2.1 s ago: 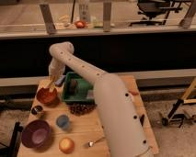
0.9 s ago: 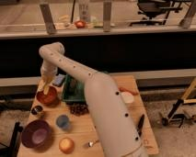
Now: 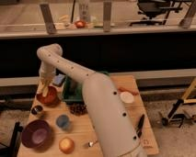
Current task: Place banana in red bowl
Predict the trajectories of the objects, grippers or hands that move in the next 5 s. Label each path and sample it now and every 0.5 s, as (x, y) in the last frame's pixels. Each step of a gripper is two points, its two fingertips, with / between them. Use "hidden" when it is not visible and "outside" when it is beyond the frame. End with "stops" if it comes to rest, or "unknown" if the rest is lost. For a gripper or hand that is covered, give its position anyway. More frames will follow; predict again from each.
yellow banana: (45, 87) (45, 87) (50, 93) stops
robot's right gripper: (51, 84)/(39, 84) (55, 84)/(35, 83) (57, 84)/(36, 83) (59, 83)/(39, 82) stops

